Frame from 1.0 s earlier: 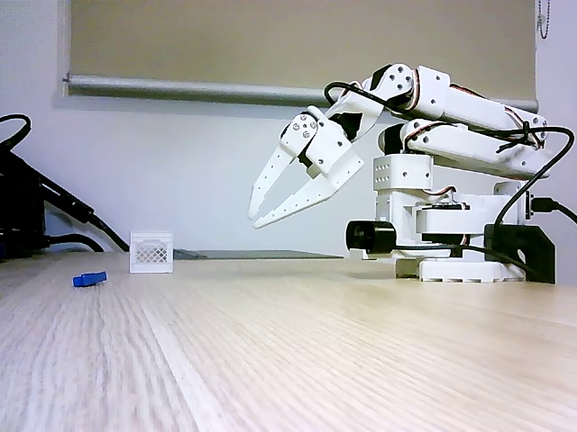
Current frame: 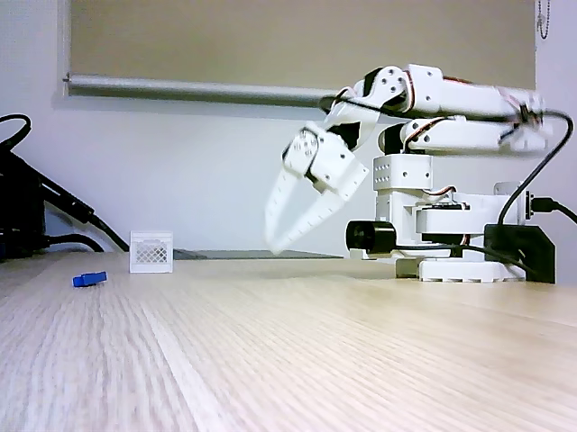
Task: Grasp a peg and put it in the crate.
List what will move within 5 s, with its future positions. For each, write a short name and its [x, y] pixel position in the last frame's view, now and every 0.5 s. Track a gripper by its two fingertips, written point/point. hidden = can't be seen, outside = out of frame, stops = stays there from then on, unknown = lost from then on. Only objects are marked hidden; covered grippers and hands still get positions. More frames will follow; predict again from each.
blue peg: [89, 280] [89, 280] [89, 280] [89, 280] [89, 280] [88, 277] [133, 237] [141, 166] [149, 212] [144, 247] [144, 247]
gripper: [269, 249]/[269, 249] [244, 248]/[244, 248] [151, 242]/[151, 242] [94, 262]/[62, 255] [102, 286]/[75, 282] [95, 282]/[88, 280] [133, 238]/[128, 235] [138, 163]/[136, 162] [148, 208]/[145, 208] [145, 216]/[134, 217] [135, 169]/[135, 169]

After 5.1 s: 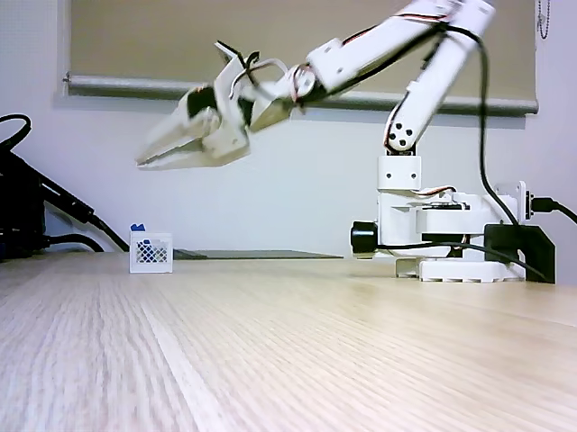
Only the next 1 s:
gripper: [138, 164]/[138, 164] [219, 153]/[219, 153] [246, 203]/[246, 203]

